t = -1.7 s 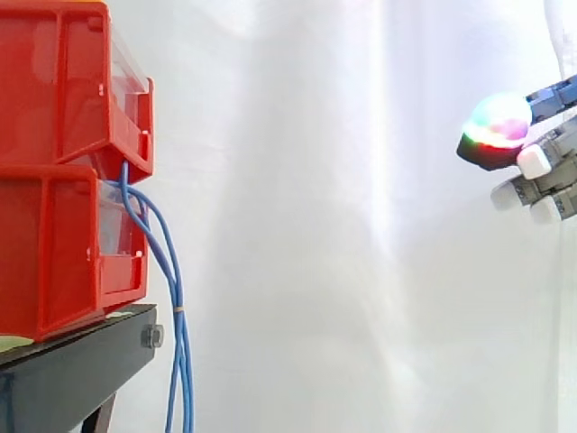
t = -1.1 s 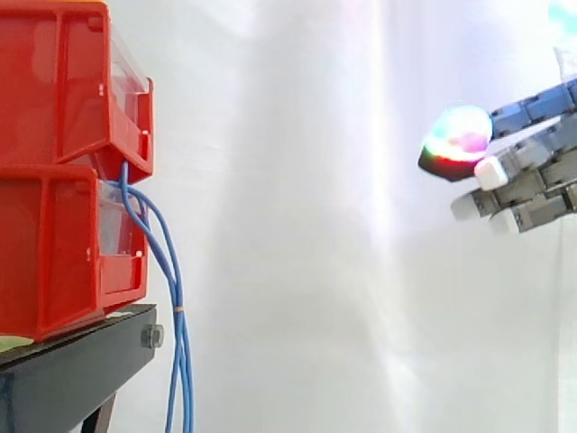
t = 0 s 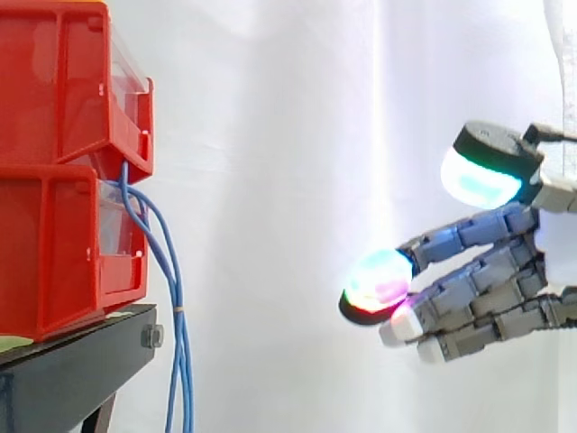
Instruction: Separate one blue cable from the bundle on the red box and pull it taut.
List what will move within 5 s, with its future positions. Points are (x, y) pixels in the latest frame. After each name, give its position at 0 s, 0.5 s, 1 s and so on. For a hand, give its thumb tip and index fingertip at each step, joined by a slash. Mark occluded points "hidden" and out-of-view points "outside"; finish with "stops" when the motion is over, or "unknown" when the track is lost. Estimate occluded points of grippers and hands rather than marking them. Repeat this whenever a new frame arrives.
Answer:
single blue cable: (177, 293) (177, 293) (177, 293) (177, 293) (178, 293) (189, 293) (207, 291) (236, 272) (257, 253) (277, 228) (314, 168)
tied pair of blue cables: (175, 289) (175, 289) (175, 289) (175, 289) (176, 289) (185, 287) (202, 283) (229, 268) (246, 251) (262, 227) (285, 181)
five-fingered robot hand with glowing fingertips: (455, 180)/(359, 293) (398, 262)/(310, 357) (340, 344)/(260, 420) (286, 384)/(216, 431) (255, 398)/(188, 431) (258, 367)/(196, 424) (268, 352)/(219, 403) (273, 276)/(228, 335) (281, 228)/(237, 289) (290, 180)/(244, 247) (305, 115)/(269, 182)

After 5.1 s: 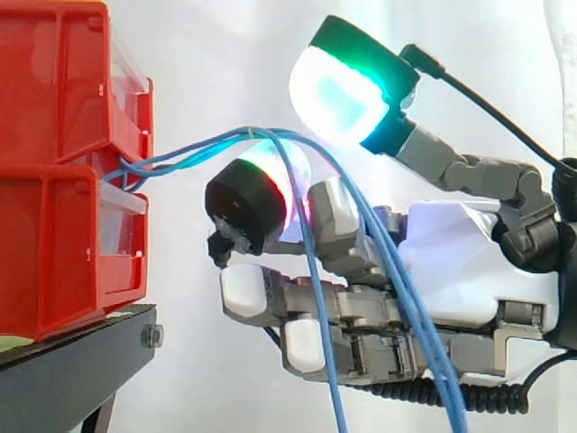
single blue cable: (323, 155) (323, 164) (323, 172) (316, 209) (300, 248) (290, 258) (295, 257) (295, 257) (291, 254) (295, 250) (299, 245)
tied pair of blue cables: (290, 171) (290, 174) (289, 177) (280, 207) (265, 242) (253, 253) (249, 253) (245, 253) (238, 255) (221, 265) (204, 275)
five-fingered robot hand with glowing fingertips: (308, 101)/(275, 168) (305, 115)/(275, 172) (301, 128)/(275, 175) (295, 170)/(272, 216) (286, 217)/(268, 266) (281, 231)/(266, 280) (283, 231)/(266, 275) (285, 232)/(266, 272) (285, 233)/(267, 272) (283, 223)/(271, 270) (281, 213)/(275, 269)

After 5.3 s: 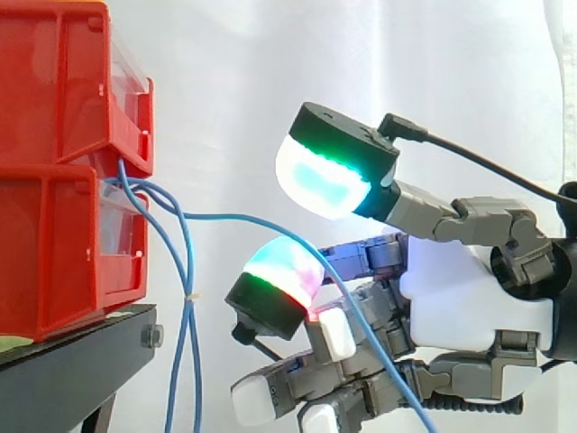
single blue cable: (307, 245) (301, 244) (294, 247) (292, 252) (288, 251) (290, 248) (295, 249) (296, 260) (291, 268) (287, 277) (305, 250)
tied pair of blue cables: (188, 281) (195, 282) (181, 284) (185, 282) (189, 280) (191, 279) (191, 280) (184, 284) (172, 290) (160, 296) (164, 295)
five-fingered robot hand with glowing fingertips: (292, 182)/(278, 265) (296, 229)/(279, 266) (288, 228)/(270, 268) (284, 232)/(265, 270) (285, 235)/(263, 270) (286, 231)/(265, 265) (288, 232)/(267, 263) (295, 249)/(275, 280) (310, 273)/(291, 305) (325, 298)/(307, 330) (336, 261)/(316, 293)

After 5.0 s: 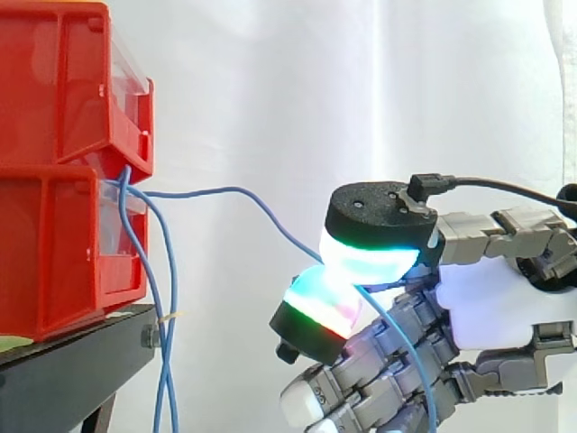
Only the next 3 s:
single blue cable: (305, 250) (298, 289) (328, 283) (332, 267) (332, 260) stops
five-fingered robot hand with glowing fingertips: (336, 261)/(316, 293) (368, 328)/(353, 359) (400, 309)/(388, 343) (390, 285)/(375, 321) (383, 273)/(368, 309) stops

